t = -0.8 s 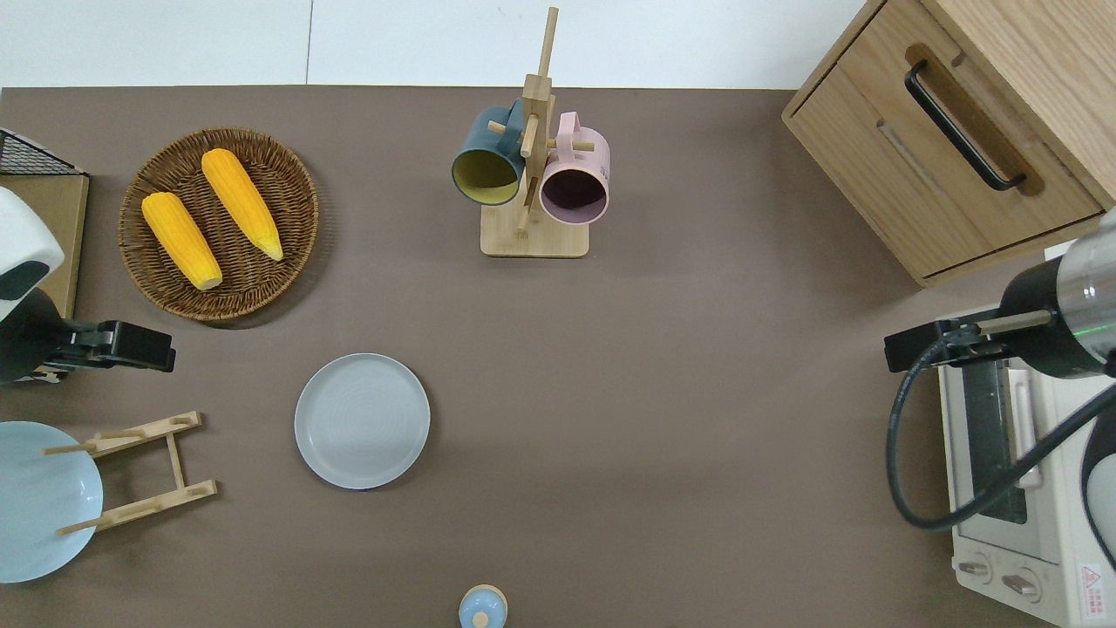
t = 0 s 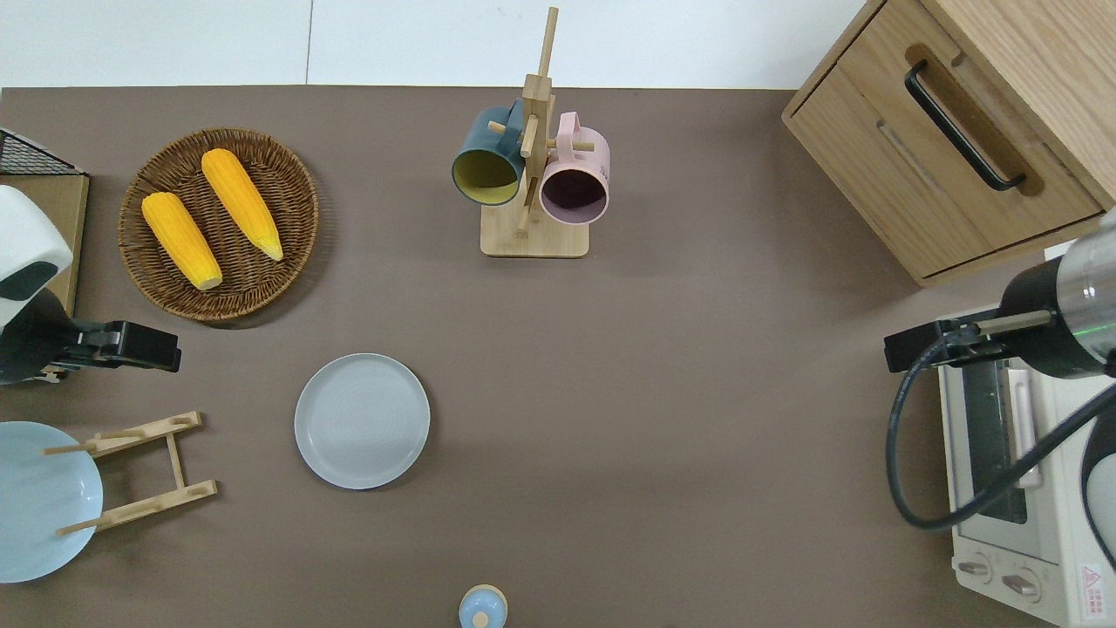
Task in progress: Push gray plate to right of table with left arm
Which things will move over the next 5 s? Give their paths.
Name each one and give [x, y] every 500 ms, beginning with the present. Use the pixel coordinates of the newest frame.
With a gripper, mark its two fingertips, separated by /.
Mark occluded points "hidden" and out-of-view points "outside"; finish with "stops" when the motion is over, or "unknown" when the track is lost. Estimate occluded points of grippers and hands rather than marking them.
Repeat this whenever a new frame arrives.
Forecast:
gray plate: [363, 420] [363, 420] [363, 420] [363, 420] [363, 420] [363, 420] [363, 420] [367, 420] [395, 417] [443, 410] [522, 404]
robot's left gripper: [175, 363]/[83, 362] [180, 368]/[89, 368] [206, 389]/[121, 390] [254, 410]/[178, 412] [284, 417]/[215, 419] [324, 426]/[260, 429] [338, 424]/[276, 427] [320, 424]/[299, 425] [310, 423]/[307, 423] [385, 416]/[383, 416] [487, 408]/[484, 409]

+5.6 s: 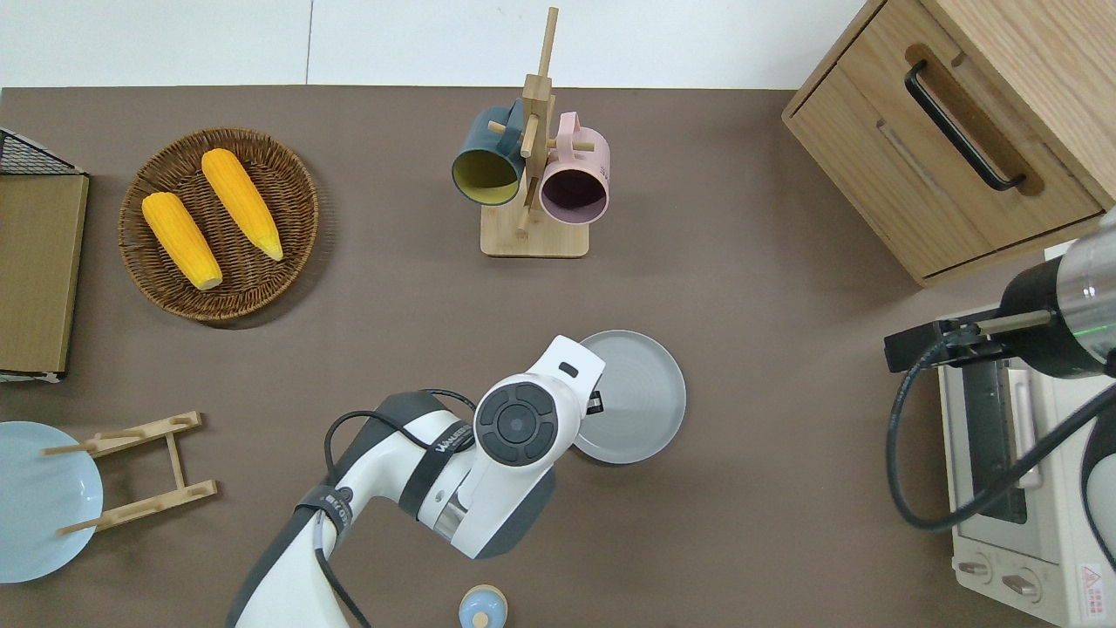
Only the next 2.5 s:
gray plate: [619, 396] [679, 412] stops
robot's left gripper: [573, 412]/[571, 412] [621, 427]/[619, 428] [630, 429]/[615, 433] [620, 405]/[560, 418] [520, 389]/[451, 397] [406, 381]/[330, 385]

